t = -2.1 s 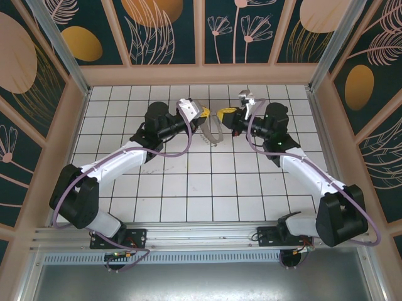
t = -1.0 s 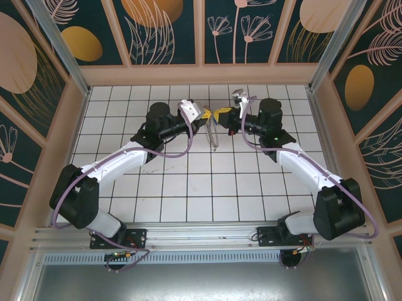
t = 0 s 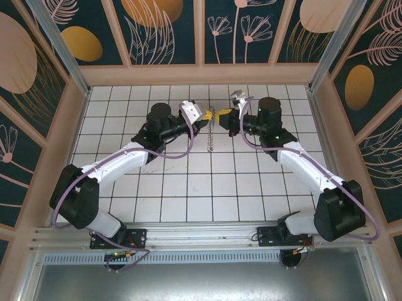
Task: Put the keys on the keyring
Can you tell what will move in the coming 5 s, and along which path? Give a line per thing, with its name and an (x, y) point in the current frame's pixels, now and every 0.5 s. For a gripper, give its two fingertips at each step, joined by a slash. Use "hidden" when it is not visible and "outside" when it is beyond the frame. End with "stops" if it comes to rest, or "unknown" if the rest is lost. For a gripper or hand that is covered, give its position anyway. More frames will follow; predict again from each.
large metal keyring with small rings: (211, 130) (211, 130) (214, 130) (214, 129) (214, 130) (214, 130) (214, 129) (214, 129) (215, 129) (215, 126) (214, 121)
key with blue tag: (214, 120) (215, 120) (215, 119) (215, 119) (215, 121) (216, 122) (216, 122) (217, 122) (219, 122) (219, 117) (219, 112)
robot's left gripper: (211, 115)/(211, 115) (211, 115)/(211, 115) (211, 115)/(211, 115) (211, 115)/(211, 115) (211, 115)/(211, 115) (211, 114)/(211, 114) (213, 114)/(213, 114) (215, 114)/(215, 114) (215, 112)/(215, 112) (214, 105)/(214, 105) (215, 102)/(215, 102)
robot's right gripper: (216, 115)/(216, 115) (217, 113)/(217, 113) (217, 113)/(217, 113) (219, 112)/(219, 112) (218, 114)/(218, 114) (218, 115)/(218, 115) (222, 116)/(222, 116) (221, 119)/(222, 119) (226, 118)/(228, 116) (234, 111)/(237, 107) (228, 102)/(230, 100)

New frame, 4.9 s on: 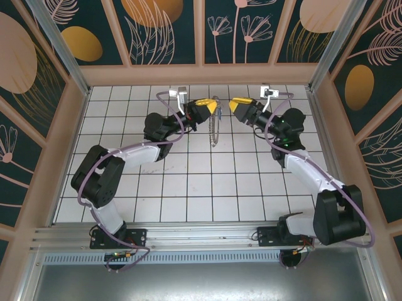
key with blue tag: (219, 112) (219, 111) (217, 110) (217, 109) (216, 107) (215, 106) (215, 105) (215, 106) (215, 106) (216, 107) (217, 111)
robot's left gripper: (215, 102)/(215, 102) (214, 100)/(214, 100) (213, 99)/(213, 99) (213, 98)/(213, 98) (211, 95)/(211, 95) (210, 93)/(210, 93) (211, 94)/(211, 94) (210, 94)/(210, 94) (210, 93)/(210, 93) (210, 96)/(210, 96) (212, 100)/(212, 100)
robot's right gripper: (231, 102)/(233, 99) (224, 103)/(225, 101) (220, 104)/(220, 104) (222, 107)/(223, 105) (226, 97)/(228, 95) (219, 100)/(220, 99) (217, 98)/(218, 97) (217, 98)/(217, 98) (215, 99)/(215, 99) (225, 99)/(226, 99) (220, 96)/(221, 96)

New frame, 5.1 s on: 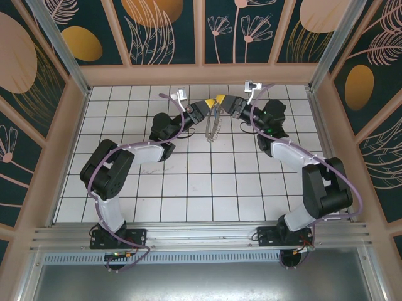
key with blue tag: (217, 111) (216, 112) (215, 114) (215, 112) (215, 112) (217, 112) (224, 111) (226, 109) (218, 108) (215, 108) (213, 108)
robot's left gripper: (212, 101)/(212, 101) (213, 102)/(213, 102) (213, 102)/(213, 102) (213, 102)/(213, 102) (213, 102)/(213, 102) (207, 100)/(207, 100) (205, 97)/(207, 97) (205, 90)/(207, 90) (207, 94)/(209, 94) (208, 98)/(209, 98) (208, 99)/(209, 99)

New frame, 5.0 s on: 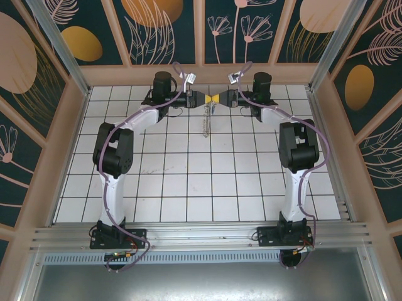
robot's left gripper: (208, 99)/(209, 99) (209, 98)/(210, 98) (209, 100)/(209, 99) (209, 101)/(209, 101) (207, 102)/(207, 102) (204, 95)/(204, 95) stops
robot's right gripper: (212, 98)/(212, 98) (211, 99)/(211, 99) (211, 100)/(211, 100) (211, 100)/(211, 100) (226, 97)/(226, 98) (222, 109)/(225, 110) (212, 111)/(217, 110) (205, 107)/(210, 105) (204, 110)/(204, 110) (200, 111)/(200, 111) (198, 110)/(198, 110)

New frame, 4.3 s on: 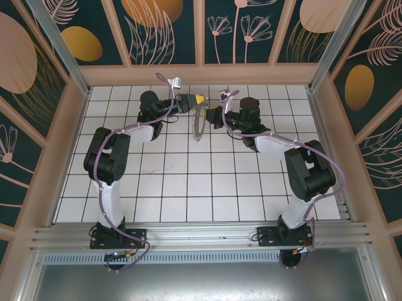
robot's right gripper: (203, 111)/(203, 111) (198, 110)/(198, 109) (198, 111)/(198, 111) (200, 119)/(203, 117) (213, 121)/(217, 119) (225, 112)/(229, 112) (225, 96)/(228, 98) (214, 92)/(216, 93) (212, 93)/(213, 94) stops

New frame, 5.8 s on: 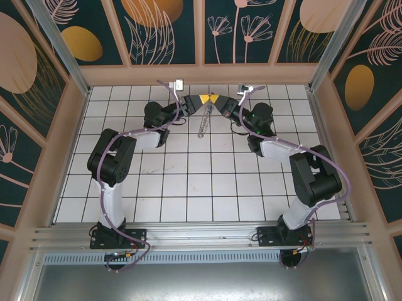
large metal keyring with small rings: (205, 117) (208, 119) (210, 116) (206, 113) (206, 110) (207, 107) stops
key with blue tag: (210, 108) (212, 110) (214, 107) (215, 103) (214, 100) (213, 96) (213, 95) stops
robot's left gripper: (208, 97)/(208, 97) (208, 95)/(208, 95) (199, 89)/(200, 90) (199, 78)/(201, 79) (204, 83)/(205, 83) (205, 82)/(206, 82) (205, 81)/(206, 81) (205, 83)/(206, 83) stops
robot's right gripper: (212, 96)/(212, 96) (212, 99)/(212, 99) (214, 96)/(214, 96) (217, 90)/(217, 90) (217, 87)/(217, 87) (213, 84)/(213, 84) (212, 84)/(212, 84) stops

